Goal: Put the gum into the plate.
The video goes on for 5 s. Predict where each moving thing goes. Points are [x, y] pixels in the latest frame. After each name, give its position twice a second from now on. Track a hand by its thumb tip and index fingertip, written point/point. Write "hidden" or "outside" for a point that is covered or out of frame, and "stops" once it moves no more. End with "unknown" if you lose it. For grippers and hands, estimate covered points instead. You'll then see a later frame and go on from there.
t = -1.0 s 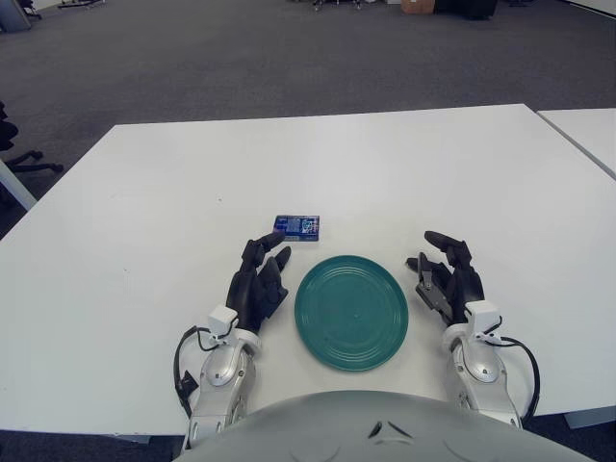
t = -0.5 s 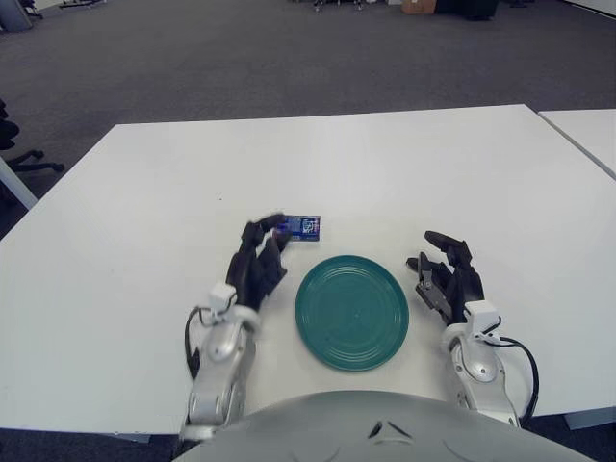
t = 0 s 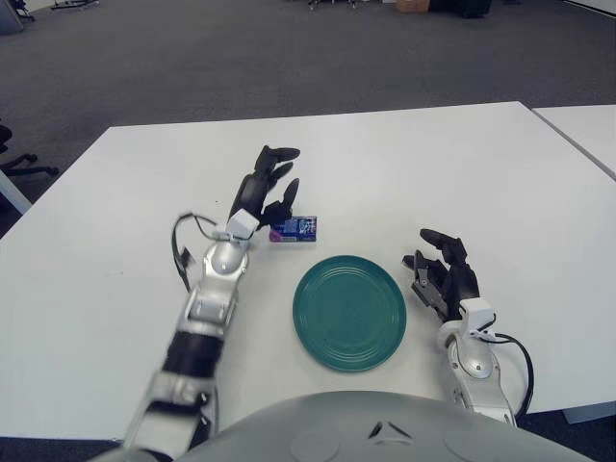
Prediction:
blue gum pack: [294, 229] [296, 228] [294, 228] [295, 228] [293, 228] [288, 226] [283, 224] [279, 221] [279, 216] [298, 202] [314, 225]
left robot hand: [296, 179]/[299, 152] [315, 206]/[321, 173] [316, 223]/[332, 195] [305, 239]/[326, 213] [307, 250]/[324, 222] [299, 245]/[316, 224] [291, 240]/[308, 225] [284, 235]/[301, 225] [282, 228]/[298, 217] [295, 211]/[314, 197] [309, 233]/[330, 221]

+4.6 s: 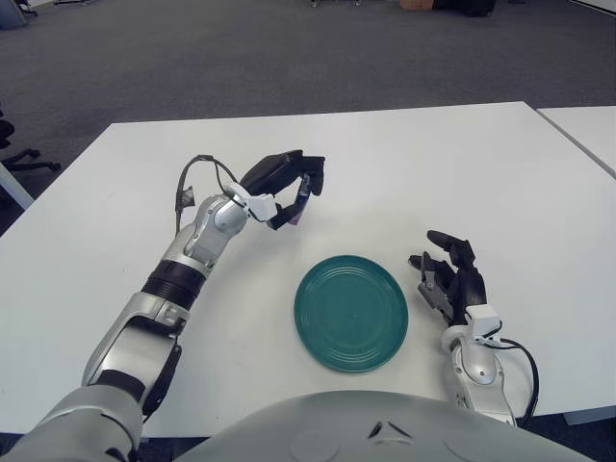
blue gum pack: [301, 199] [317, 231] [333, 263] [341, 292] [344, 312] [355, 319] [361, 321] stops
left robot hand: [297, 208]/[317, 193] [312, 240]/[334, 228] [327, 272]/[351, 263] [334, 300]/[359, 294] [339, 324]/[365, 316] [353, 338]/[387, 308] [356, 337]/[409, 269] [354, 312]/[392, 231] [327, 266]/[329, 202] [282, 246]/[283, 221] [271, 247]/[280, 230]

